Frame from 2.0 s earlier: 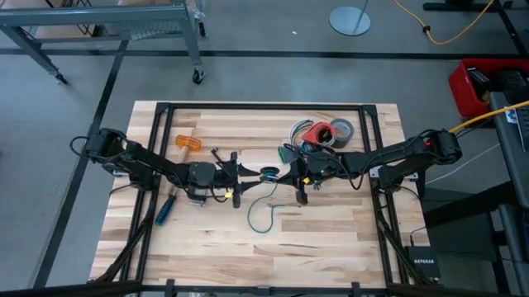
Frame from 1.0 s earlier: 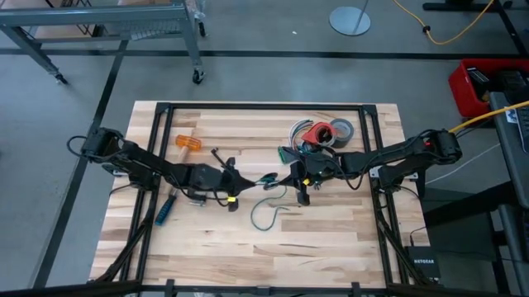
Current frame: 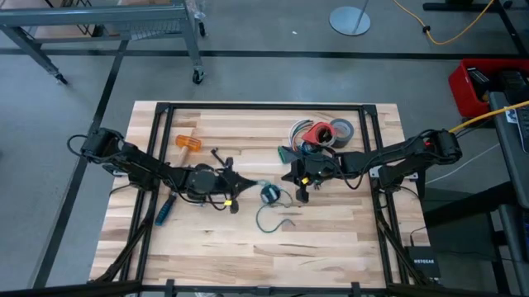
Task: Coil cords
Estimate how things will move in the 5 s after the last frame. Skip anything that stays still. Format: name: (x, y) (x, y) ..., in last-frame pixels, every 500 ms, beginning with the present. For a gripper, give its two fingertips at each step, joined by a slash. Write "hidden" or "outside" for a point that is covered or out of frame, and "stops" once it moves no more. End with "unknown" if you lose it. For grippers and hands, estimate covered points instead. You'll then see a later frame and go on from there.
black wire spool: (270, 194) (267, 190) (264, 187) (261, 183) (261, 177) (254, 177) (251, 178) (253, 177) (252, 173) (250, 159) (251, 156)
green wire: (273, 210) (265, 210) (258, 210) (250, 210) (246, 206) (234, 193) (228, 185) (228, 184) (227, 183) (228, 178) (228, 176)
robot's left gripper: (257, 182)/(257, 182) (255, 166)/(255, 166) (244, 173)/(244, 173) (242, 178)/(242, 178) (240, 175)/(240, 175) (232, 167)/(232, 168) (229, 162)/(229, 162) (231, 163)/(231, 163) (231, 164)/(231, 164) (233, 150)/(233, 150) (233, 148)/(233, 148)
robot's right gripper: (282, 179)/(282, 179) (284, 177)/(284, 177) (282, 182)/(282, 175) (274, 181)/(274, 174) (274, 184)/(273, 176) (269, 177)/(269, 169) (269, 174)/(269, 166) (263, 176)/(263, 168) (262, 184)/(262, 176) (256, 174)/(258, 166) (256, 168)/(259, 161)

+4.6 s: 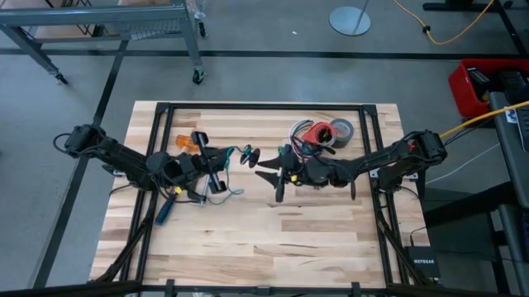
green wire: (228, 177) (229, 176) (229, 176) (231, 174) (231, 174) (232, 174) (234, 177) (236, 181) (236, 181) (236, 181) (247, 195)
robot's left gripper: (233, 148)/(233, 148) (233, 148)/(233, 148) (234, 147)/(234, 147) (240, 144)/(240, 144) (240, 146)/(240, 146) (240, 144)/(240, 144) (245, 148)/(245, 148) (245, 149)/(245, 149) (245, 149)/(245, 149) (245, 154)/(245, 154) (245, 157)/(245, 157)
robot's right gripper: (255, 171)/(258, 164) (256, 168)/(259, 161) (256, 172)/(259, 166) (257, 164)/(261, 158) (261, 161)/(266, 155) (259, 166)/(263, 160) (260, 163)/(264, 158) (262, 161)/(267, 156) (259, 164)/(263, 159) (254, 165)/(259, 161) (254, 165)/(254, 163)

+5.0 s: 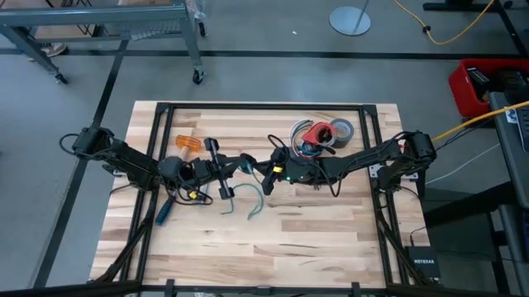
black wire spool: (247, 163) (246, 167) (245, 172) (250, 172) (261, 179) (263, 192) (261, 192) (256, 193) stops
green wire: (247, 195) (248, 195) (248, 196) (252, 196) (258, 197) (260, 200) (260, 201) (258, 202) stops
robot's left gripper: (245, 157)/(245, 157) (245, 157)/(245, 157) (245, 157)/(245, 157) (241, 157)/(241, 157) (239, 184)/(239, 184) (251, 184)/(251, 192) (251, 186)/(250, 194) (251, 186)/(250, 192) (250, 188)/(250, 188) stops
robot's right gripper: (254, 165)/(254, 163) (253, 166)/(255, 163) (253, 166)/(253, 166) (260, 169)/(260, 169) (271, 173)/(271, 173) (272, 187)/(272, 187) (271, 184)/(271, 184) (264, 185)/(264, 185) (262, 187)/(262, 186) (262, 188)/(261, 182) (260, 191)/(258, 185)

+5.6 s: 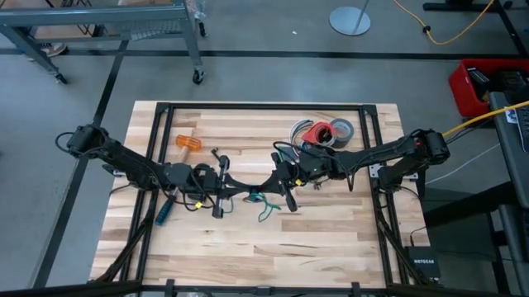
black wire spool: (253, 194) (255, 195) (253, 184) (255, 156) (257, 144) (257, 146) (259, 146) (261, 143) (259, 144) (257, 145) (255, 146)
green wire: (256, 203) (257, 203) (258, 199) (256, 184) (256, 177) (256, 178) (257, 178) stops
robot's left gripper: (251, 186)/(251, 186) (251, 184)/(251, 188) (247, 171)/(247, 180) (244, 186)/(244, 195) (255, 180)/(255, 188) (258, 174)/(259, 182) (259, 176)/(259, 184) (259, 176)/(259, 184) (259, 177)/(258, 185) (262, 180)/(261, 187) (271, 179)/(271, 187)
robot's right gripper: (257, 192)/(257, 191) (257, 193)/(257, 193) (257, 188)/(257, 188) (261, 149)/(261, 149) (261, 139)/(262, 139) (260, 145)/(260, 144) (260, 144)/(261, 144) (263, 140)/(263, 140) (259, 141)/(259, 141) stops

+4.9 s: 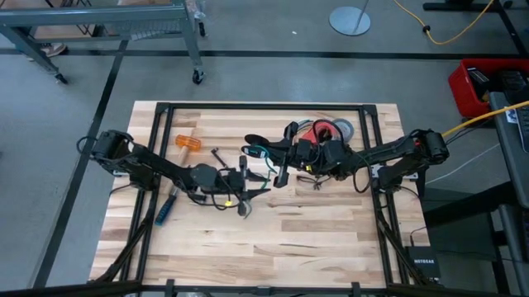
black wire spool: (255, 146) (255, 150) (256, 160) (256, 167) (276, 169) (296, 175) (296, 174) (281, 168) (267, 163) (259, 162) (261, 170)
robot's left gripper: (271, 180)/(271, 188) (270, 181)/(270, 182) (269, 171)/(269, 171) (263, 179)/(263, 179) (253, 181)/(253, 181) (254, 178)/(254, 178) (264, 174)/(264, 174) stops
robot's right gripper: (257, 143)/(257, 143) (256, 146)/(256, 146) (255, 157)/(255, 157) (254, 167)/(254, 166) (282, 164)/(282, 164) (304, 175)/(304, 175) (303, 177)/(303, 177) (278, 172)/(278, 172) (275, 163)/(275, 163) (260, 152)/(260, 152) (256, 138)/(256, 138)

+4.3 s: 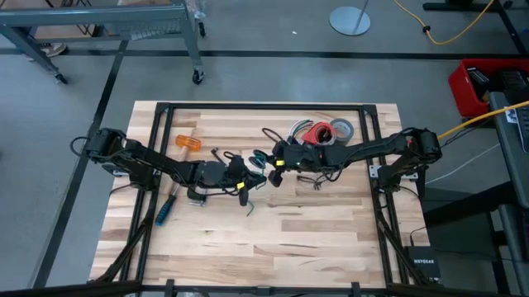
black wire spool: (258, 159) (260, 167) (263, 175) (267, 181) (278, 184) (278, 182) (279, 181) (278, 174) (272, 168) (261, 162) (255, 160)
robot's left gripper: (267, 178)/(267, 178) (266, 178)/(266, 178) (261, 180)/(261, 181) (259, 187)/(259, 187) (255, 196)/(255, 197) (256, 190)/(256, 190) (259, 180)/(259, 180) (261, 177)/(261, 177) (266, 168)/(266, 168) (268, 169)/(268, 169) (268, 174)/(268, 174)
robot's right gripper: (265, 158)/(265, 158) (257, 139)/(257, 139) (255, 151)/(255, 151) (273, 185)/(273, 185) (284, 184)/(284, 184) (285, 182)/(285, 182) (286, 182)/(286, 181) (286, 171)/(286, 171) (278, 169)/(278, 169) (266, 160)/(266, 160) (259, 157)/(259, 157)

